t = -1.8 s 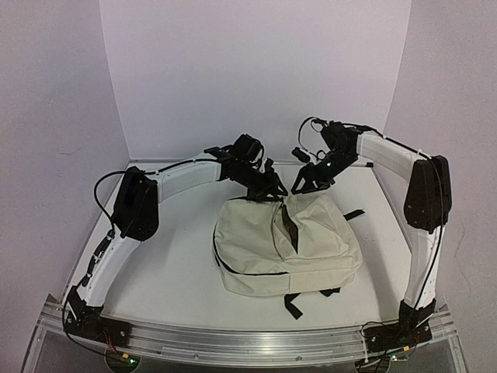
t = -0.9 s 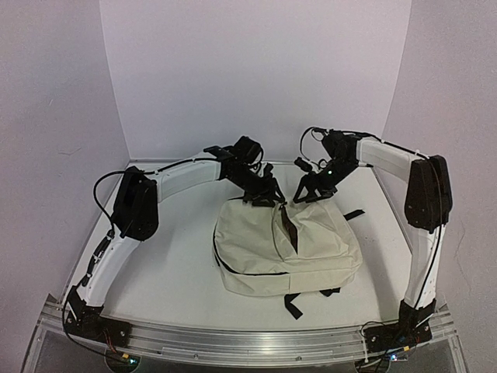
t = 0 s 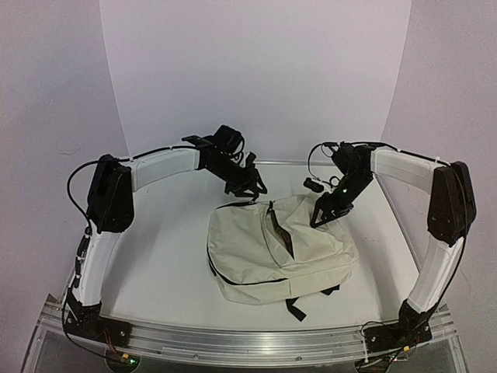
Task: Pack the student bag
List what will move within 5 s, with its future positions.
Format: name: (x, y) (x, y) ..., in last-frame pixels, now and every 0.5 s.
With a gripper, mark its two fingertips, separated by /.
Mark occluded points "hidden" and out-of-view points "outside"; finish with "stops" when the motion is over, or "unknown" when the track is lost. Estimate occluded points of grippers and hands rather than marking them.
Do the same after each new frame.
cream backpack with black zippers: (280, 249) (280, 249) (280, 249) (280, 249) (280, 249) (280, 249) (281, 250) (281, 250) (280, 244) (284, 228) (283, 227)
left gripper: (259, 197)/(267, 192) (264, 205)/(272, 201) (269, 208)/(275, 205) (272, 205)/(275, 203) (273, 203)/(275, 201) (275, 206)/(278, 204) (277, 209)/(279, 207) (277, 214)/(280, 212) (290, 238)/(293, 235) (280, 240)/(283, 237) (287, 243)/(291, 240)
right gripper: (311, 225)/(315, 228) (311, 225)/(315, 228) (311, 225)/(315, 228) (311, 225)/(314, 227) (303, 219)/(306, 221) (286, 207)/(290, 209) (273, 200)/(277, 201) (274, 206)/(277, 208) (276, 202)/(279, 204) (294, 189)/(297, 191) (289, 185)/(293, 187)

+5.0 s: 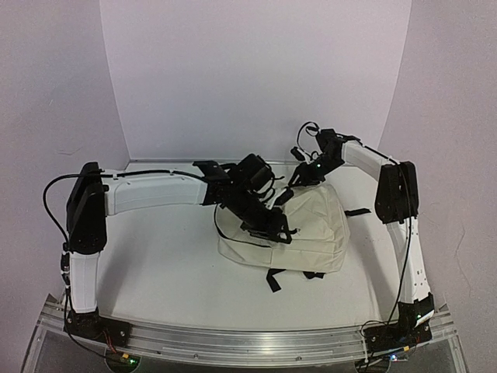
cream backpack with black zippers: (283, 227) (282, 226) (281, 225) (279, 223) (284, 209) (252, 207) (254, 217) (269, 230) (278, 234) (277, 231) (266, 231)
left gripper: (288, 243)/(292, 240) (268, 230)/(271, 226) (247, 216)/(251, 213) (234, 201)/(237, 197) (275, 148)/(279, 145) (219, 156)/(223, 153) (206, 178)/(218, 173) (213, 197)/(234, 188) (218, 224)/(243, 217) (215, 237)/(239, 232) (200, 219)/(226, 206)
right gripper: (288, 185)/(293, 186) (305, 202)/(309, 203) (322, 218)/(325, 220) (332, 227)/(335, 229) (325, 220)/(334, 222) (324, 219)/(335, 220) (320, 218)/(332, 219) (315, 216)/(328, 218) (310, 211)/(323, 213) (309, 211)/(324, 213) (302, 222)/(319, 225)

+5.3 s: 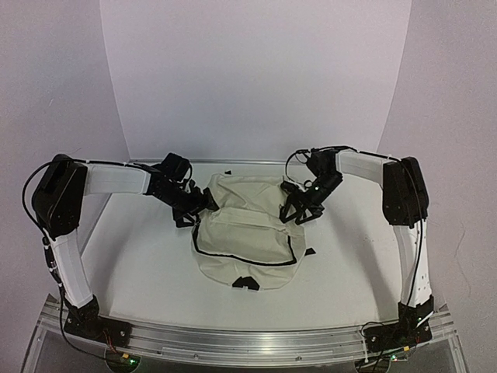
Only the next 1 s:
left gripper: (194, 225)/(219, 209) (187, 208)/(214, 194) (147, 183)/(174, 167)
right gripper: (281, 221)/(297, 224) (299, 199)/(315, 200) (334, 180)/(349, 184)

